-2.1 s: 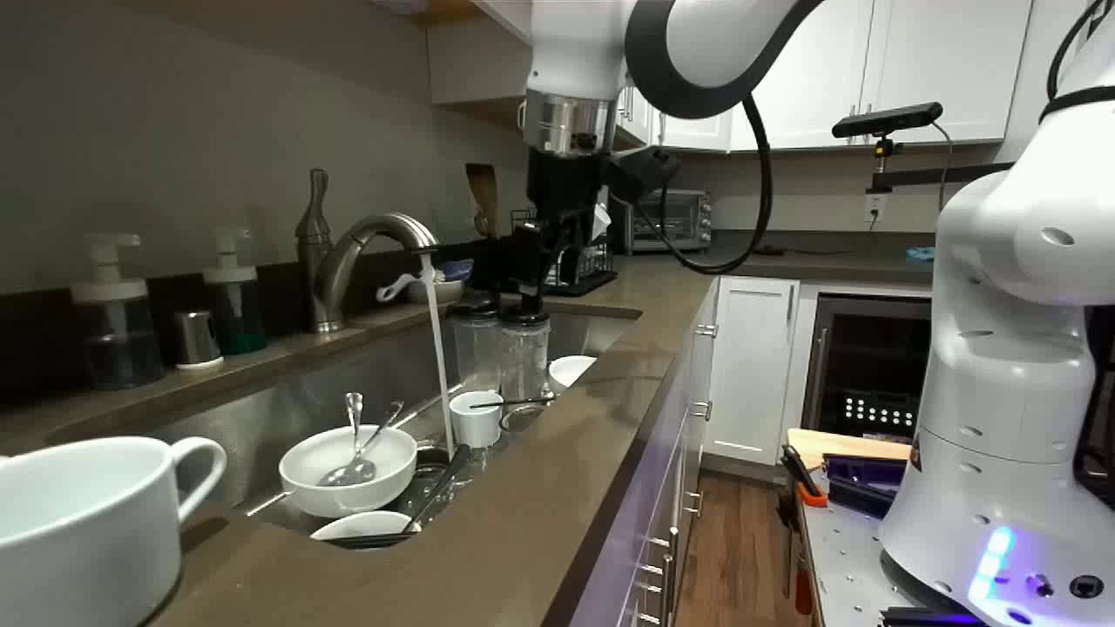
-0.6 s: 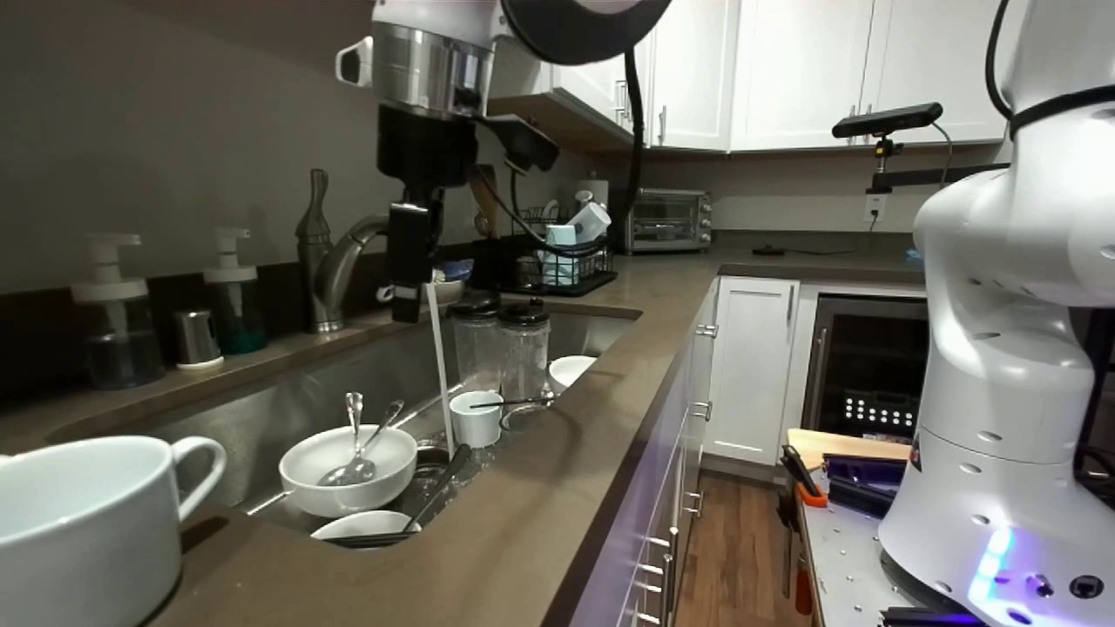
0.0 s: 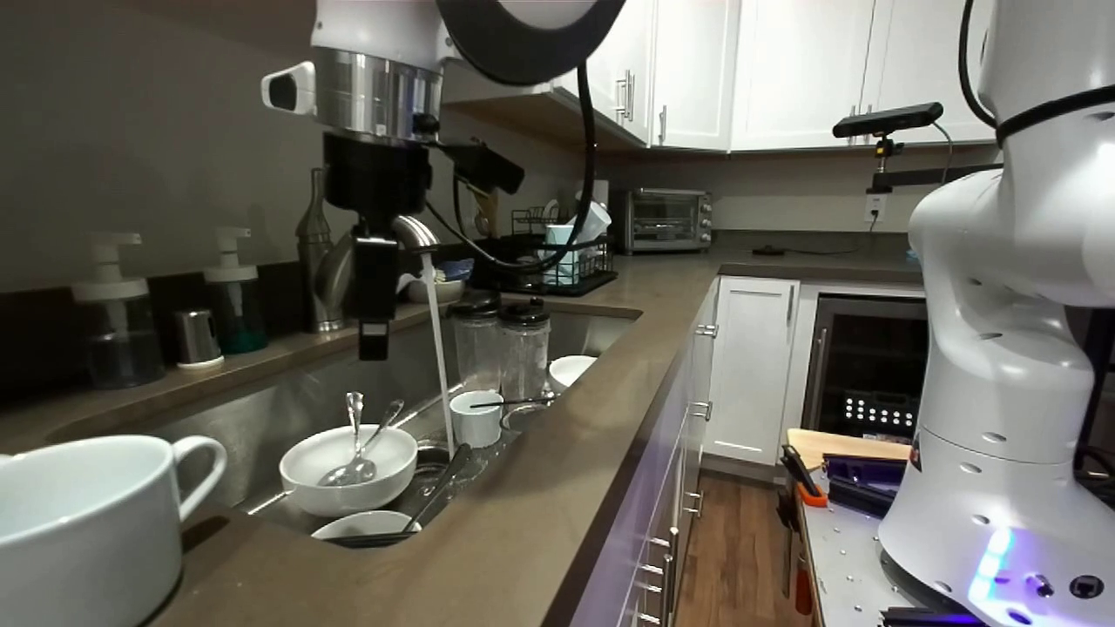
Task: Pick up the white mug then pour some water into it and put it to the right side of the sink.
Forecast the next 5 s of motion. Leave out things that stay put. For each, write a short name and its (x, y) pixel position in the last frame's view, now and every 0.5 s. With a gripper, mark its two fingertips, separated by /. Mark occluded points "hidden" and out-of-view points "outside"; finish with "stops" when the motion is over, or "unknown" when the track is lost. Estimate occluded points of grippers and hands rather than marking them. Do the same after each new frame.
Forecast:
gripper: (373, 315)/(372, 358) (353, 333)/(388, 371) (297, 355)/(371, 381) (222, 435)/(314, 455) (179, 448)/(254, 463) (175, 466)/(234, 476) (163, 462)/(237, 472) (170, 489)/(226, 496) (188, 508)/(206, 510) (176, 506)/(217, 510) (185, 509)/(204, 511)

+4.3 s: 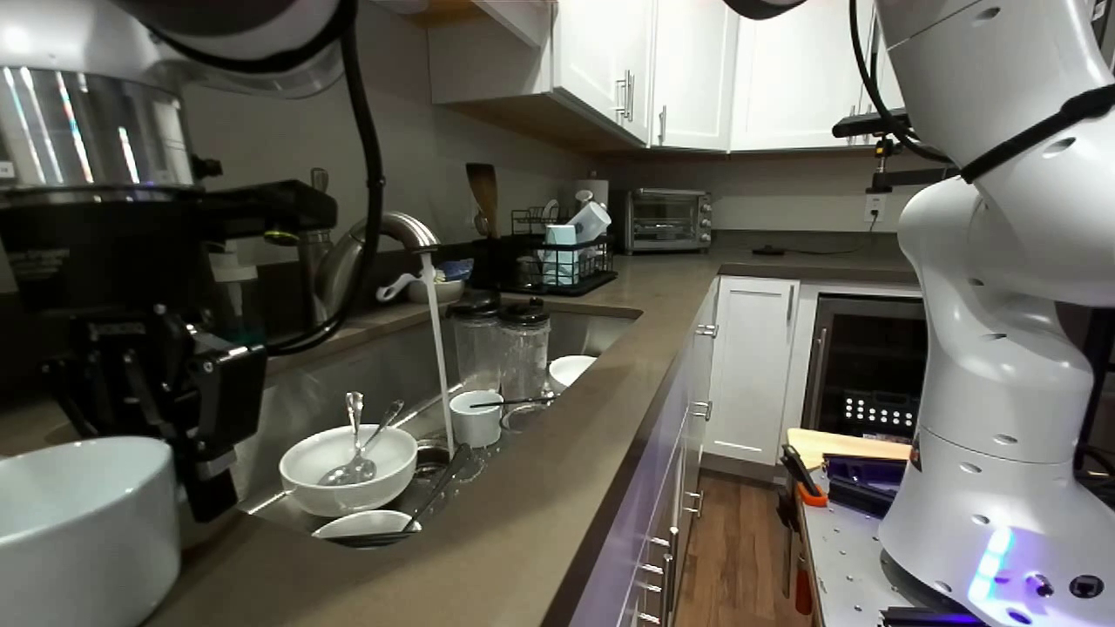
large white mug: (73, 533) (72, 535) (70, 537) (90, 519) (147, 445) (223, 393) (304, 369) (364, 358) (416, 353) (454, 334) (460, 316)
gripper: (176, 505)/(217, 510) (185, 508)/(206, 511) (182, 513)/(200, 515) (213, 489)/(230, 491) (249, 415)/(263, 418) (330, 363)/(339, 366) (388, 363)/(395, 366) (435, 362)/(439, 367) (479, 365)/(482, 369) (513, 349)/(515, 353) (516, 330)/(516, 333)

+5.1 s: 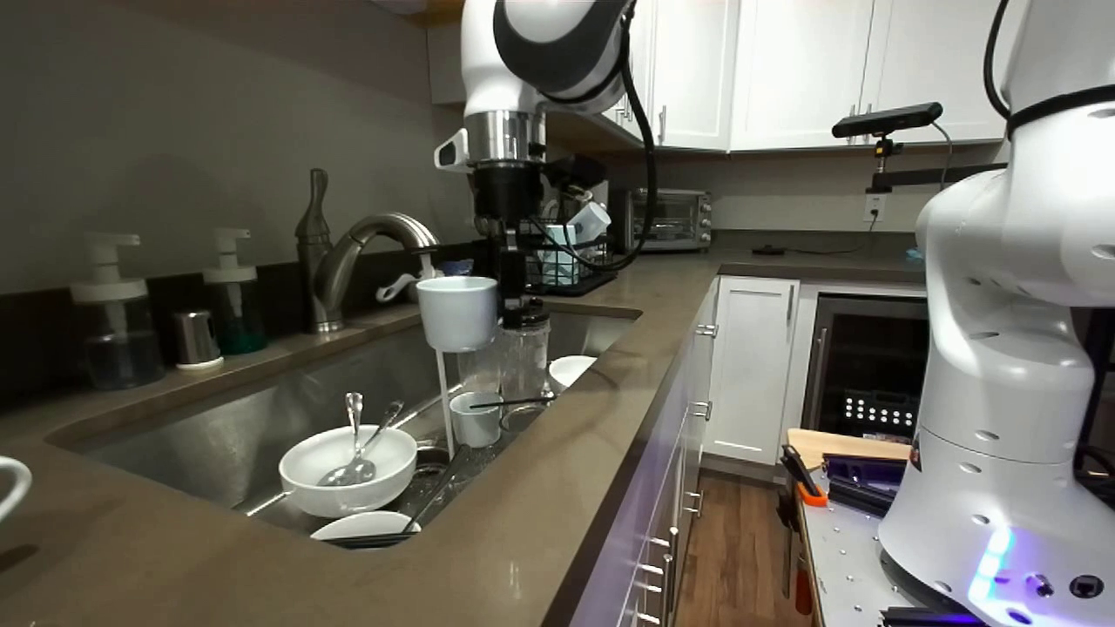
large white mug: (460, 312) (439, 330) (418, 348) (404, 349) (422, 333) (434, 327) (436, 326) (436, 326) (440, 332) (452, 345) (463, 357)
gripper: (513, 327)/(513, 329) (505, 328)/(506, 331) (490, 354)/(489, 357) (457, 365)/(452, 369) (472, 349)/(467, 352) (482, 341)/(477, 344) (483, 341)/(477, 344) (483, 342)/(477, 344) (483, 342)/(478, 345) (483, 342)/(478, 345) (511, 368)/(506, 371)

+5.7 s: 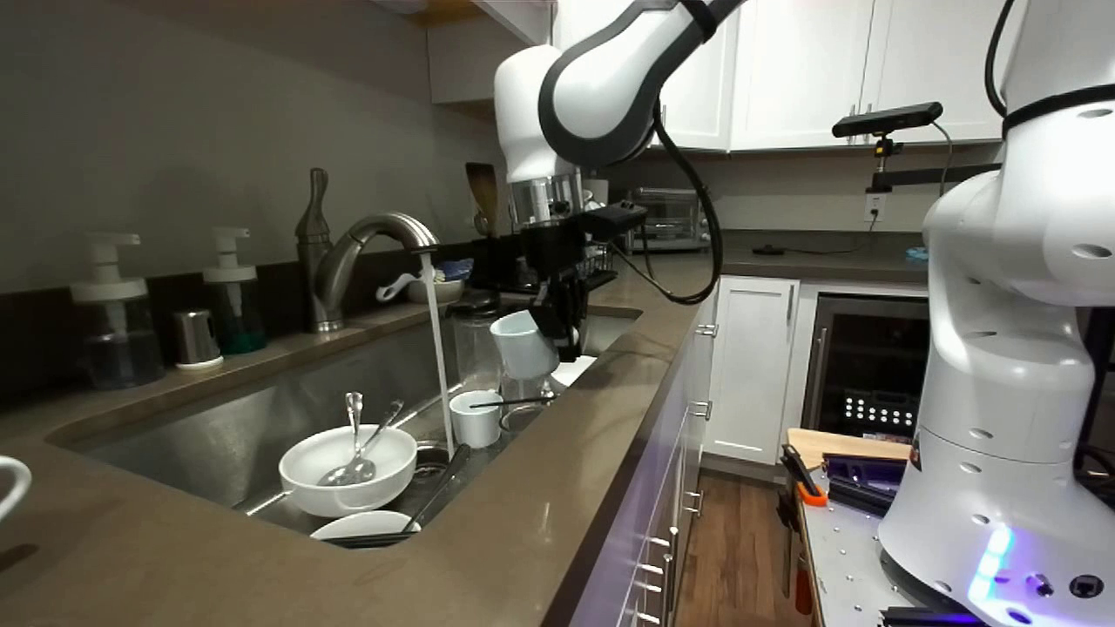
large white mug: (526, 343) (539, 324) (551, 307) (560, 296) (572, 291) (590, 285) (596, 285) (598, 289) (600, 291) (611, 289) (617, 275)
gripper: (574, 357)/(569, 361) (581, 336)/(576, 340) (590, 322)/(585, 325) (592, 311)/(587, 313) (602, 310)/(596, 311) (621, 304)/(614, 305) (626, 301)/(620, 302) (627, 305)/(621, 306) (628, 307)/(622, 308) (640, 306)/(634, 306) (646, 292)/(640, 292)

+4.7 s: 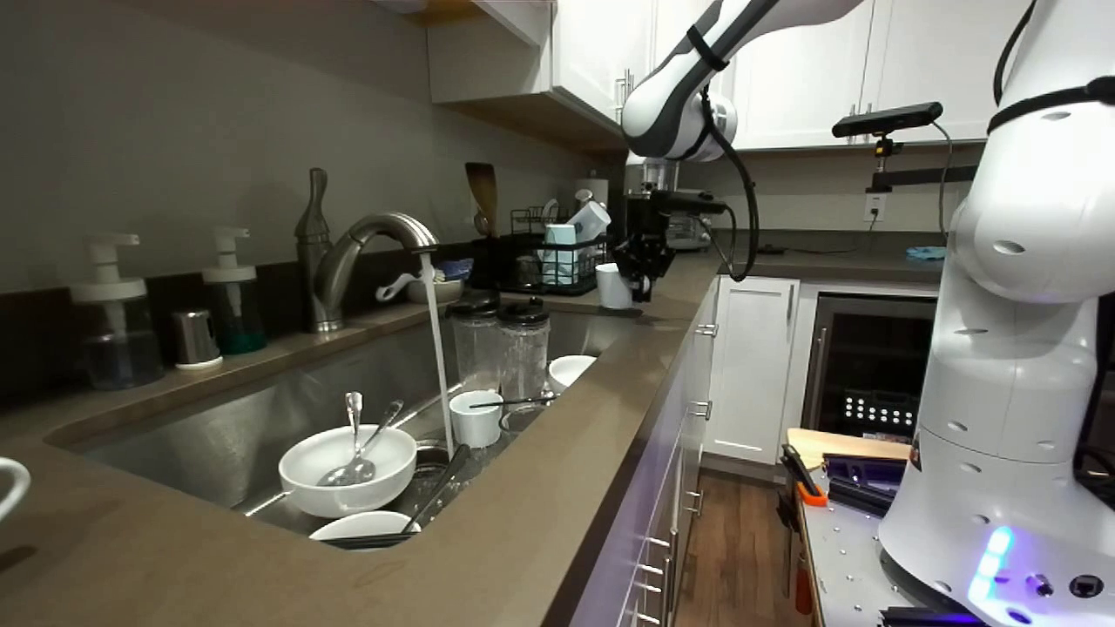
large white mug: (617, 286) (617, 270) (605, 266) (602, 269) (614, 275) (620, 281) stops
gripper: (645, 302)/(638, 303) (645, 285)/(638, 286) (631, 278)/(624, 278) (622, 284)/(615, 284) (637, 287)/(631, 287) (642, 295)/(635, 295) (649, 293)/(642, 294) (654, 293)/(648, 293) (652, 294)/(645, 294) (647, 293)/(641, 294) (642, 293)/(636, 294)

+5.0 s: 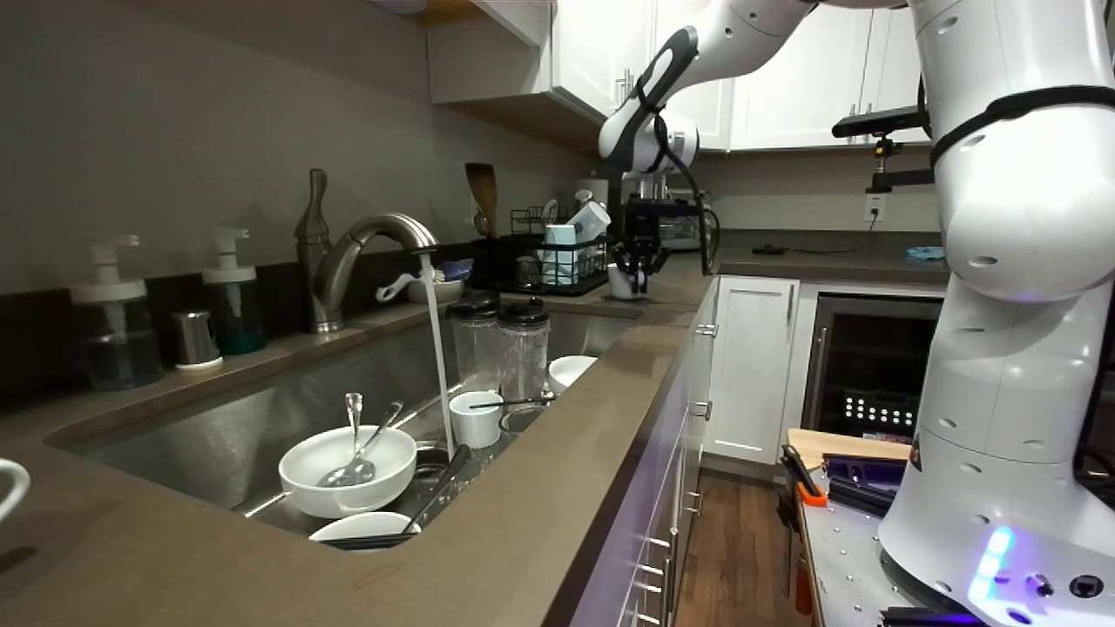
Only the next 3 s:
gripper: (642, 293)/(636, 294) (640, 294)/(633, 294) (641, 302)/(625, 303) (650, 293)/(616, 294) (665, 276)/(628, 278) (675, 250)/(638, 254) (670, 240)/(634, 242)

